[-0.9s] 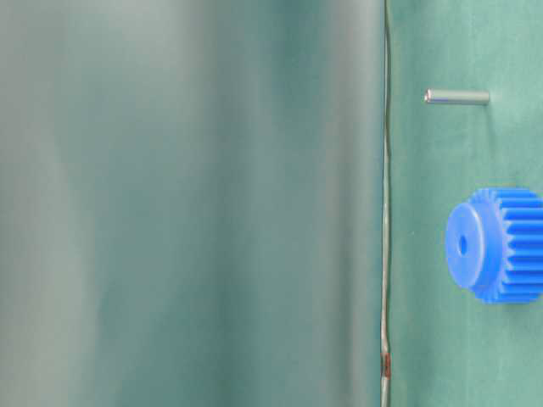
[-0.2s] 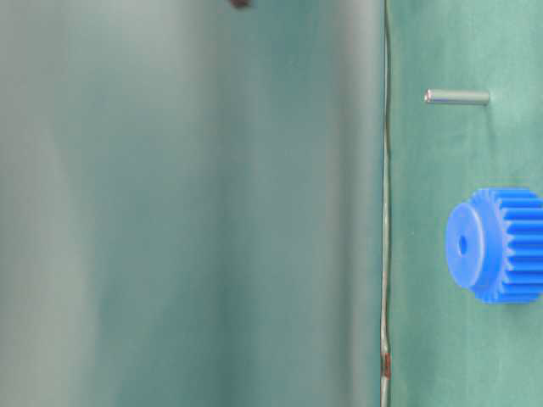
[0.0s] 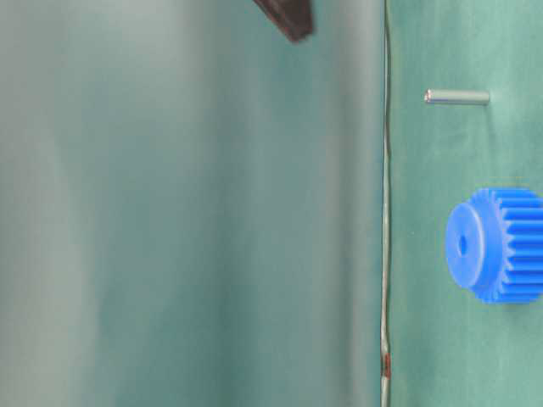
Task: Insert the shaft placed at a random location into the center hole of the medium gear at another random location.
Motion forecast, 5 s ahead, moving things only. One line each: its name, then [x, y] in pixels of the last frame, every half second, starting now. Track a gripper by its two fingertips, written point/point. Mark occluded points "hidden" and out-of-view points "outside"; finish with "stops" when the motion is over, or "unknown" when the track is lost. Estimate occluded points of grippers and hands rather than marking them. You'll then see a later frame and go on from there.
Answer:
metal shaft: [457, 98] [457, 98] [457, 98] [453, 99] [416, 97] [393, 126] [395, 179] [396, 232] [421, 236] [407, 238] [415, 243]
black robot gripper: [303, 38]/[295, 36] [406, 89]/[384, 83] [448, 106]/[423, 98] [433, 104]/[423, 99] [392, 100]/[389, 97] [367, 130]/[364, 126] [366, 183]/[363, 178] [365, 235]/[362, 230] [391, 242]/[388, 236] [376, 245]/[374, 238] [388, 249]/[386, 243]

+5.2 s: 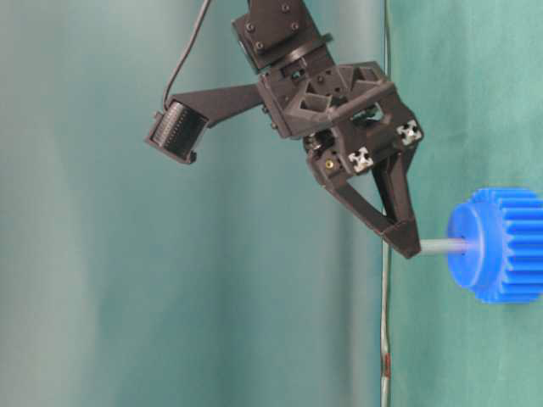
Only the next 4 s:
metal shaft: [435, 247] [435, 247] hidden hidden hidden [479, 235] stops
blue plastic gear: [499, 246] [499, 247] [500, 251] [499, 250] [496, 243] [493, 235] stops
black robot gripper: [413, 254]/[410, 247] [424, 254]/[421, 248] [461, 258]/[457, 251] [454, 256]/[450, 250] [426, 247]/[418, 239] [397, 237]/[386, 228] [252, 193]/[247, 188] [175, 102]/[165, 96] [163, 50]/[149, 35]

